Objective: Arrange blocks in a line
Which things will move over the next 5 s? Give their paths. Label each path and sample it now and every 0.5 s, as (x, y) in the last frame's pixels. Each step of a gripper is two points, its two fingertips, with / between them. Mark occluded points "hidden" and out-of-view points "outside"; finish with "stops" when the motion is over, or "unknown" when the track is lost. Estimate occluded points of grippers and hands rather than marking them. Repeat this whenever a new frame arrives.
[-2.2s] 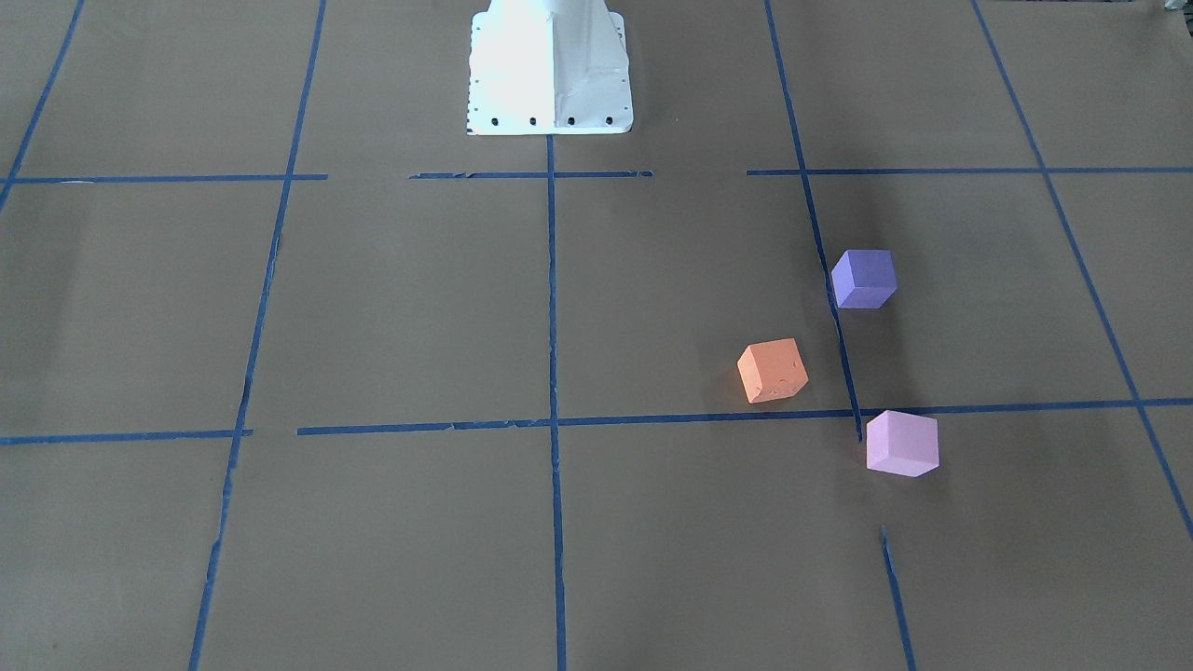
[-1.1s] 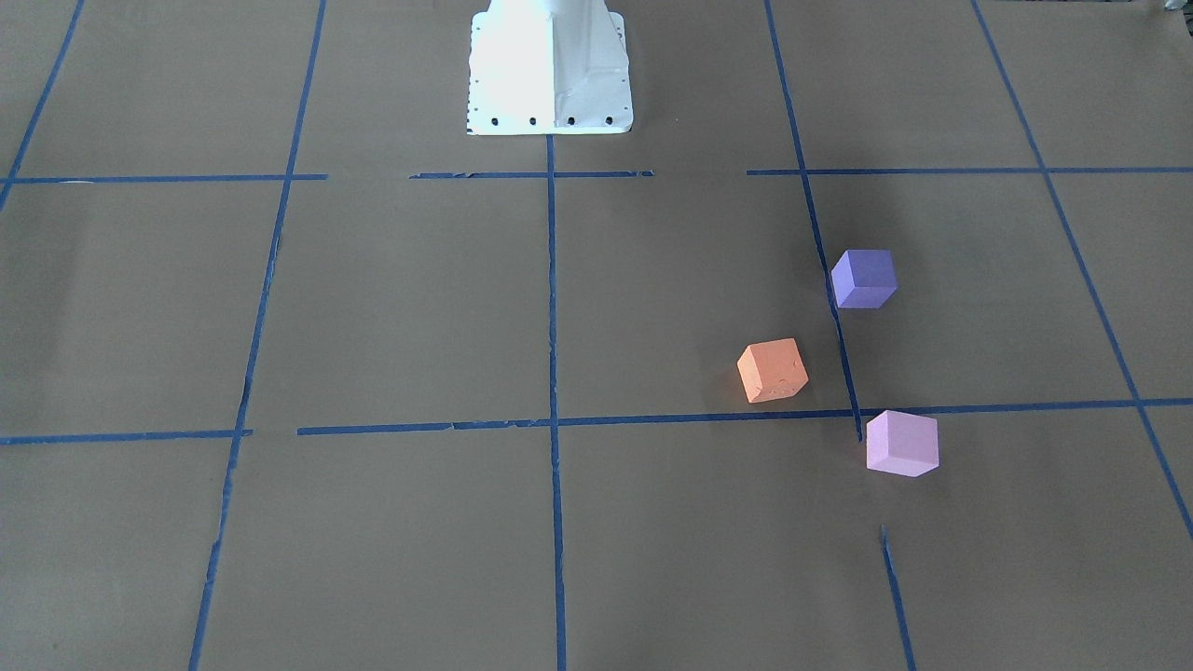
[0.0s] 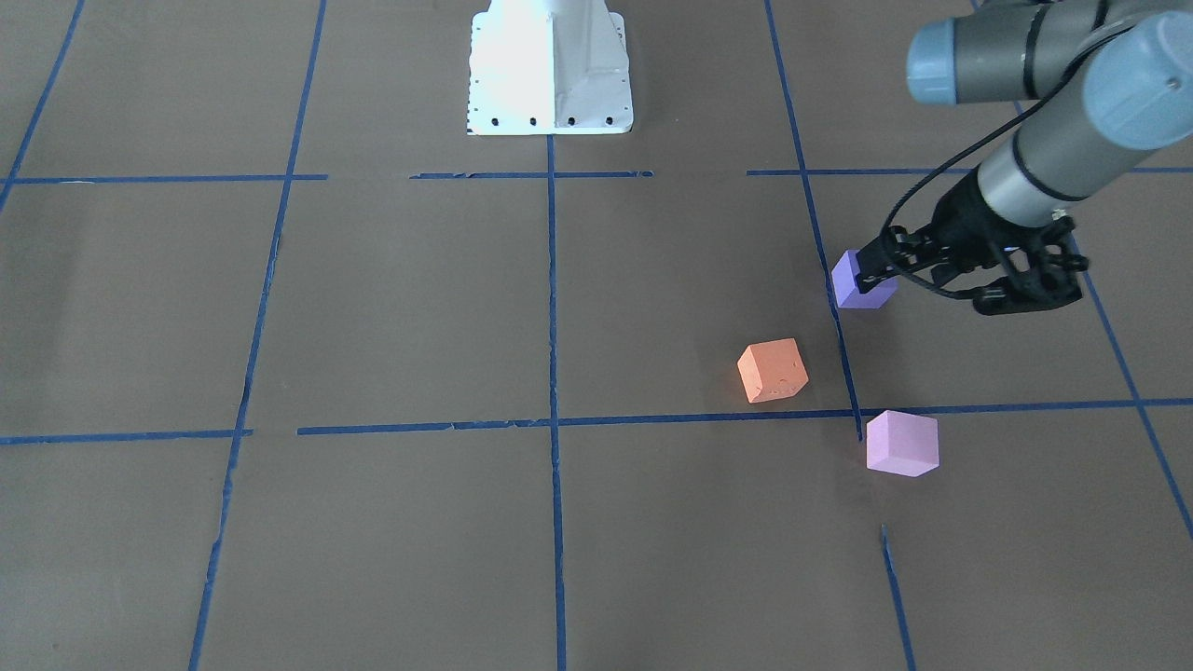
orange block: (772, 369) (772, 369) (772, 369) (772, 369) (772, 369) (772, 369) (772, 369) (772, 369) (783, 373) (794, 337) (895, 313)
robot's left gripper: (934, 280)/(865, 285) (835, 307)/(768, 315) (819, 332)/(753, 342) (819, 345)/(755, 355) (813, 353)/(749, 364) (803, 354)/(741, 365) (795, 356)/(734, 367) (794, 358)/(736, 368) (791, 366)/(753, 373) (809, 322)/(769, 329) (907, 282)/(860, 285)

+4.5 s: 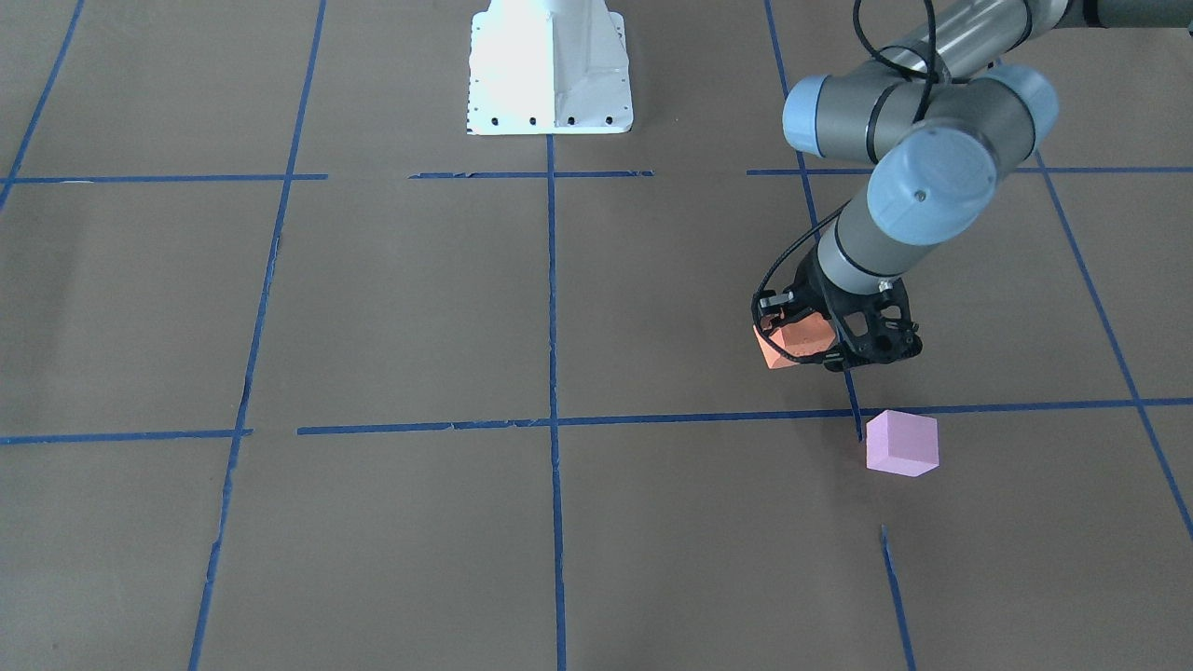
orange block: (794, 335) (898, 313) (953, 307) (925, 332) (919, 344) (914, 356) (908, 365) stops
robot's left gripper: (810, 320)/(770, 327) (911, 282)/(864, 285) (988, 295)/(940, 295) (944, 321)/(901, 319) (923, 338)/(881, 334) (925, 353)/(885, 349) (924, 360)/(884, 355) (914, 357)/(875, 353) (912, 359)/(874, 355) (921, 361)/(871, 355) (930, 362)/(865, 355)

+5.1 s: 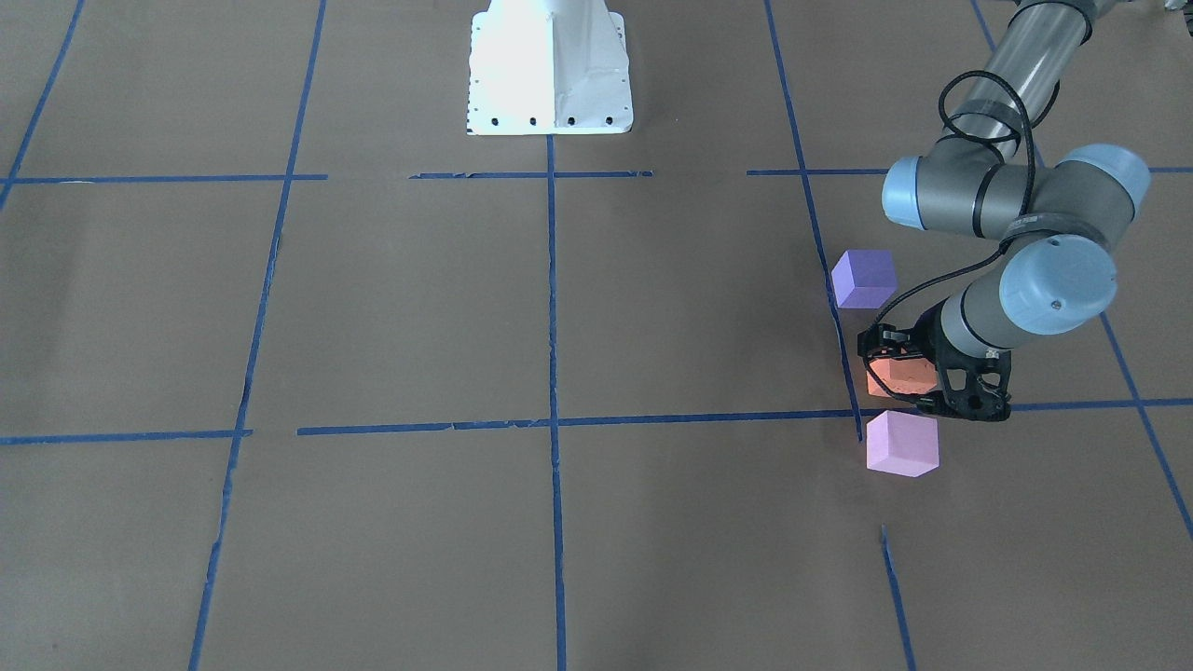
robot's left gripper: (933, 363)/(868, 355) (1015, 359)/(942, 356) outside/(1117, 331) outside outside outside outside stops

